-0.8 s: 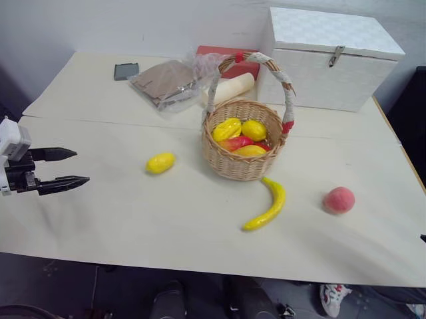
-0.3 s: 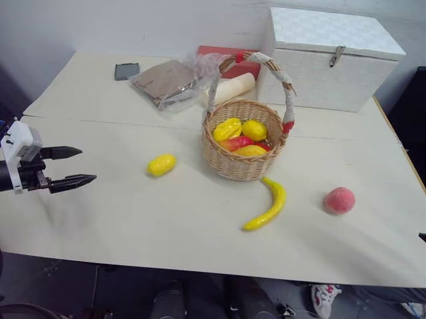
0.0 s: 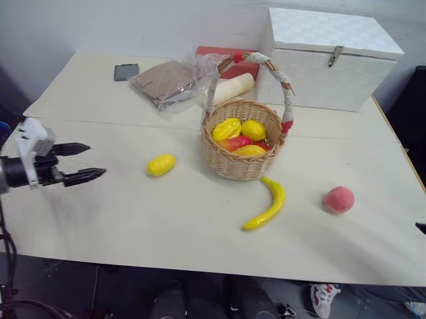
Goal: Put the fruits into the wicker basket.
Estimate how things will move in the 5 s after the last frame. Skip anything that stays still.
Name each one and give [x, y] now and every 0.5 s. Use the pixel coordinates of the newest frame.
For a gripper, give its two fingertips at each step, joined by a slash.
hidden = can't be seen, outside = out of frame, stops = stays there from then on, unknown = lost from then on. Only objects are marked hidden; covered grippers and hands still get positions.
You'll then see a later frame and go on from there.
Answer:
yellow lemon: [161, 165] [161, 165] [161, 161] [212, 126] [251, 123] [263, 130] [263, 130] [261, 130] [260, 130] hidden hidden
yellow banana: [272, 207] [272, 207] [272, 207] [275, 207] [273, 206] [270, 205] [270, 205] [271, 206] [273, 207] [253, 177] [230, 144]
wicker basket: [245, 129] [245, 129] [245, 129] [250, 129] [246, 128] [242, 128] [242, 128] [240, 127] [238, 127] [235, 126] [231, 125]
left gripper: [91, 148]/[106, 170] [152, 142]/[168, 160] [160, 154]/[172, 168] [211, 116]/[223, 137] [237, 100]/[247, 125] [227, 121]/[229, 152] [205, 159]/[195, 195] [203, 156]/[195, 193] [202, 154]/[196, 191] [195, 147]/[192, 184] [188, 141]/[188, 177]
right gripper: [425, 177]/[415, 224] [357, 156]/[349, 202] [339, 147]/[329, 193] [338, 153]/[325, 195] [333, 168]/[316, 205] [317, 183]/[303, 217] [295, 193]/[290, 227] [277, 198]/[274, 225] [261, 201]/[257, 219] [238, 165]/[232, 186] [215, 124]/[206, 148]

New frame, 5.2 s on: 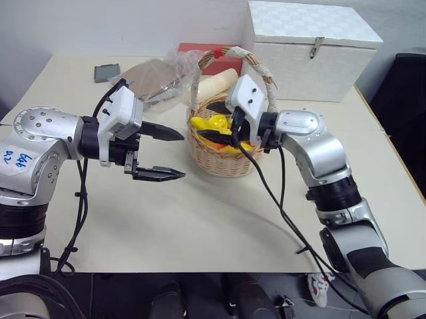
yellow lemon: hidden [266, 130] [258, 130] [258, 130] [258, 130] [257, 129] [261, 128] [258, 128] [254, 129] [316, 129] [371, 166]
yellow banana: [221, 130] [236, 134] [230, 134] [230, 134] [230, 134] [228, 132] [232, 128] [229, 128] [226, 128] [280, 125] [341, 155]
pink peach: hidden [341, 196] [331, 193] [330, 191] [318, 182] [274, 155] [220, 139] [215, 138] [210, 136] [263, 131] [317, 153]
wicker basket: [230, 125] [245, 126] [237, 128] [237, 128] [237, 128] [235, 126] [240, 124] [236, 122] [232, 120] [291, 115] [348, 148]
left gripper: [184, 138]/[186, 175] [204, 134]/[201, 170] [210, 138]/[205, 174] [214, 137]/[209, 174] [213, 134]/[209, 171] [206, 131]/[205, 167] [200, 130]/[201, 166] [203, 122]/[206, 159] [206, 115]/[210, 151] [212, 112]/[216, 147] [219, 111]/[221, 147]
right gripper: [206, 107]/[196, 132] [303, 173]/[292, 196] [381, 211]/[359, 230] [355, 178]/[329, 190] [330, 175]/[305, 186] [286, 143]/[261, 160] [246, 110]/[223, 132] [254, 110]/[238, 125] [262, 110]/[253, 118] [337, 111]/[330, 116] [393, 144]/[384, 148]

